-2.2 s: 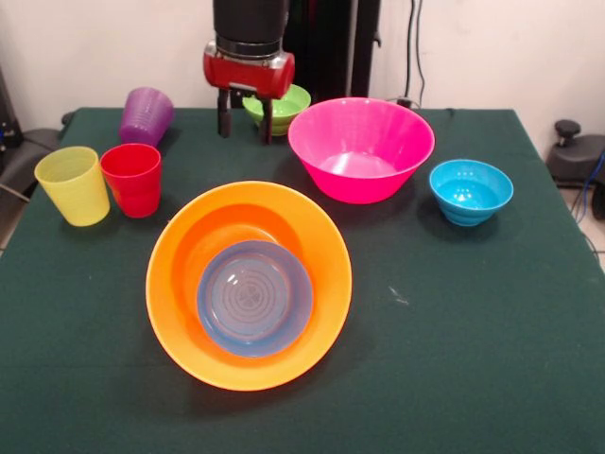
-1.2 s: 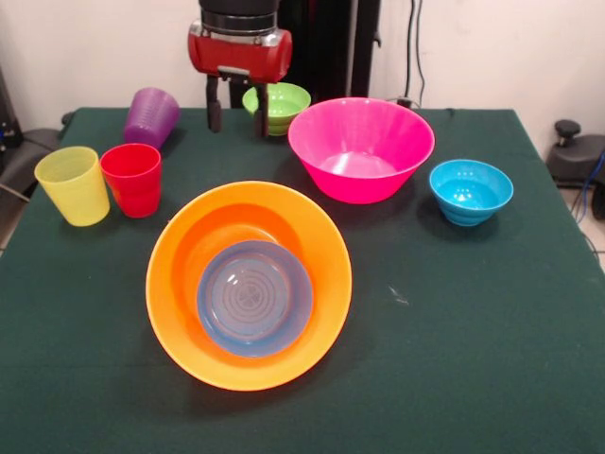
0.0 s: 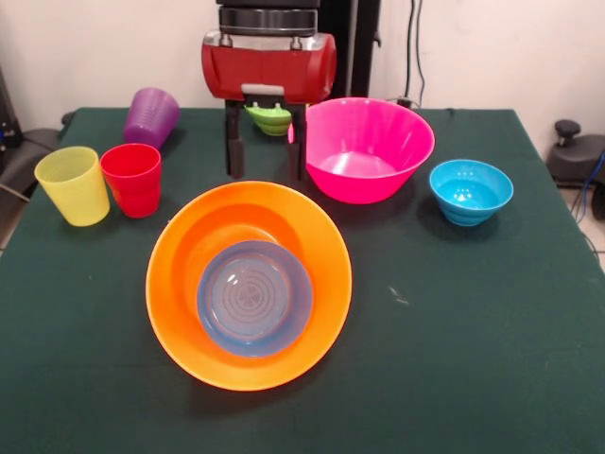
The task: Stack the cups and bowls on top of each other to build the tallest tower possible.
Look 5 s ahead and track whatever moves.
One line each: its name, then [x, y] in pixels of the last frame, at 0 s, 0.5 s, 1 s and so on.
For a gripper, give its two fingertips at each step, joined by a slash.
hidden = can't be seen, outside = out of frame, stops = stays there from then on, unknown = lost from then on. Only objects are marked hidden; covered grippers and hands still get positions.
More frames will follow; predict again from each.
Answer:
large orange bowl: [249, 286] [249, 286] [249, 286] [249, 286] [245, 284] [236, 282] [228, 274] [216, 233] [239, 215] [252, 217] [264, 219]
translucent blue bowl: [254, 298] [254, 298] [254, 298] [254, 298] [251, 297] [239, 294] [225, 279] [234, 238] [254, 227] [267, 228] [278, 231]
large green bowl: hidden hidden hidden hidden hidden hidden hidden [259, 293] [232, 330] [226, 346] [239, 344]
gripper: [292, 183]/[248, 179] [314, 235]/[265, 231] [310, 291]/[261, 286] [274, 318]/[230, 312] [244, 317]/[205, 310] [241, 293]/[205, 287] [254, 266]/[220, 263] [279, 238]/[247, 236] [306, 213]/[274, 213] [336, 222]/[303, 223] [339, 205]/[302, 205]

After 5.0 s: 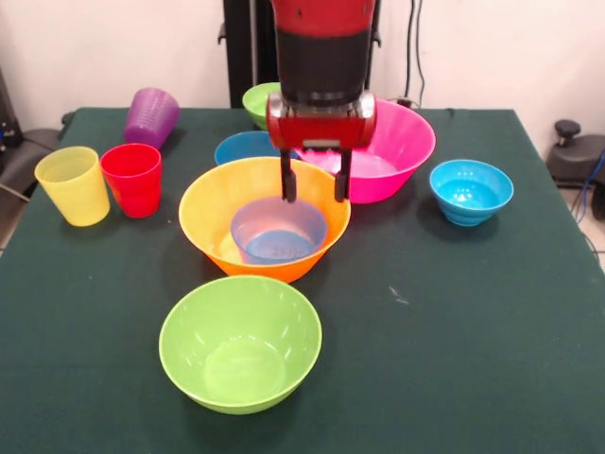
gripper: [339, 207]/[302, 207] [341, 121]/[295, 118] [392, 69]/[343, 65] [423, 89]/[380, 84] [408, 116]/[369, 110] [387, 140]/[352, 133] [394, 167]/[362, 160] [405, 171]/[375, 163] [398, 175]/[368, 166] [397, 186]/[368, 178] [398, 183]/[369, 175]

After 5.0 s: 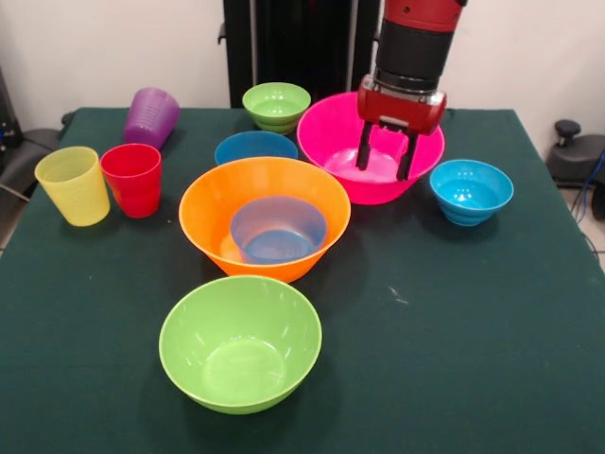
gripper: [399, 178]/[369, 169] [405, 118]/[373, 110] [407, 103]/[375, 94] [422, 117]/[391, 109] [424, 134]/[393, 125] [420, 148]/[391, 139] [440, 151]/[411, 142] [443, 154]/[414, 144] [428, 162]/[400, 152] [431, 172]/[402, 163] [434, 171]/[404, 162]

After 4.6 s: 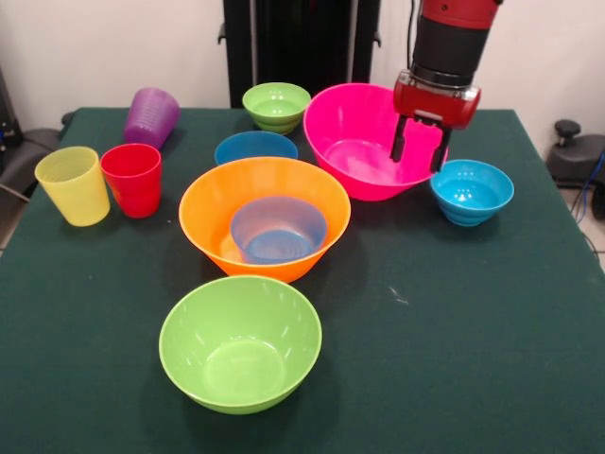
gripper: [432, 172]/[403, 163] [434, 170]/[405, 162] [447, 160]/[416, 152] [455, 157]/[424, 150] [457, 161]/[426, 154] [458, 166]/[428, 159] [457, 169]/[428, 162] [463, 163]/[434, 156] [481, 148]/[450, 143] [488, 143]/[456, 138] [479, 145]/[448, 141]

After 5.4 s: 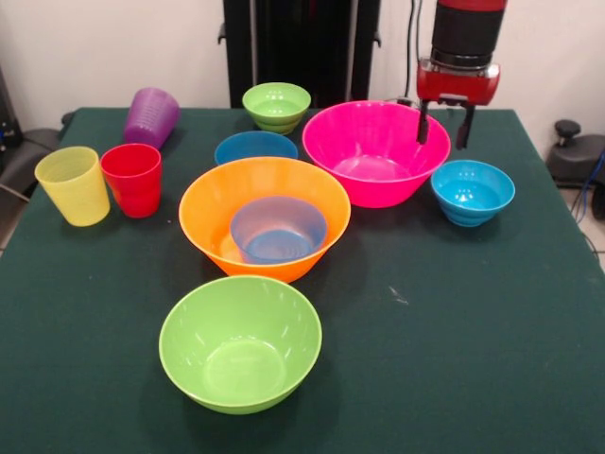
dark blue bowl: [256, 160] [256, 160] [256, 160] [251, 161] [241, 163] [230, 166] [220, 168] stops
large pink bowl: [376, 153] [362, 150] [357, 140] [341, 128] [330, 130] [319, 129] [301, 117] [294, 96] [289, 110] [280, 140] [256, 190]
small green bowl: [276, 107] [276, 107] [276, 107] [270, 106] [258, 105] stops
gripper: [460, 148]/[431, 145] [434, 151]/[406, 147] [419, 155]/[393, 151] [400, 156]/[387, 153] [387, 153]/[380, 152] [383, 154]/[376, 153] [355, 131]/[355, 131] [357, 105]/[357, 105] [358, 101]/[358, 101] [352, 151]/[352, 151] [329, 209]/[329, 209]

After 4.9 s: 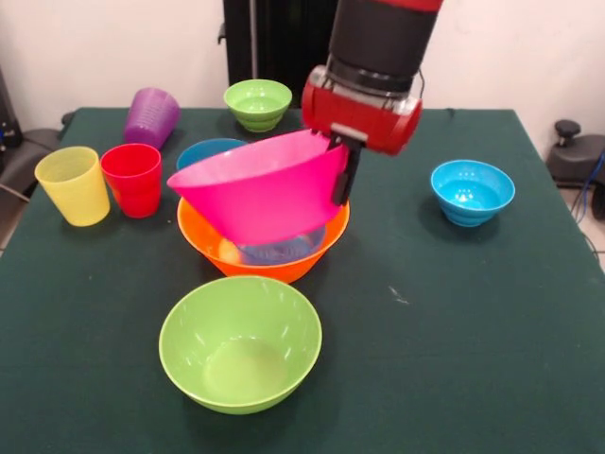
translucent blue bowl: [278, 232] [278, 232] [275, 232] [270, 234] [266, 235] stops
large pink bowl: [261, 187] [236, 203] [237, 204] [237, 206] [239, 207] [245, 206] [261, 206] [260, 204] [260, 201] stops
gripper: [335, 201]/[335, 201] [304, 224]/[304, 224] [302, 227]/[302, 227] [304, 228]/[304, 228] [305, 234]/[305, 234] [307, 236]/[307, 236] [324, 244]/[290, 229] [326, 244]/[293, 230] [333, 220]/[301, 207] [347, 168]/[312, 156] [363, 124]/[325, 112]

